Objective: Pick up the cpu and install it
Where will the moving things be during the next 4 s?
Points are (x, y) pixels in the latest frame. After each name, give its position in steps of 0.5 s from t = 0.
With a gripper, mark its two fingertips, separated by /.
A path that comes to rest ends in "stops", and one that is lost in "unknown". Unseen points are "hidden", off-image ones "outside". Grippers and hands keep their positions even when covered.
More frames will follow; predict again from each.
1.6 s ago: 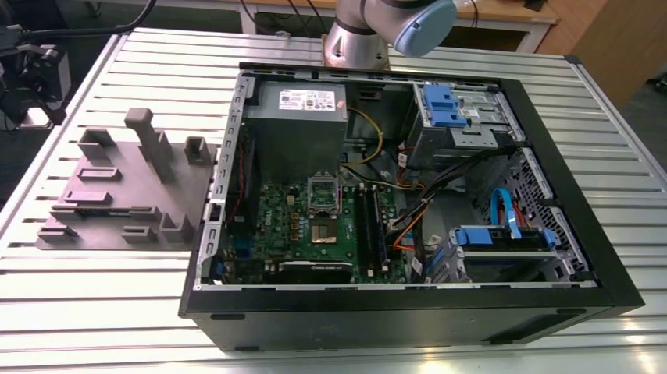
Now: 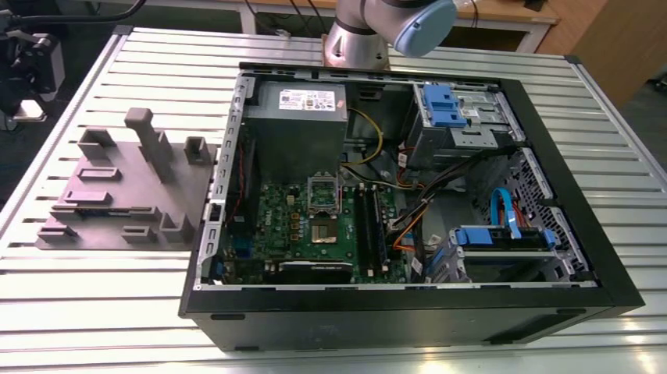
shiny square CPU: (29, 110) (26, 108) (24, 105) (20, 101) (16, 96) (12, 92) stops
gripper: (53, 121)/(19, 120) (51, 118)/(17, 118) (49, 116)/(14, 115) (45, 112)/(10, 111) (41, 107)/(6, 107) (38, 103)/(2, 102) stops

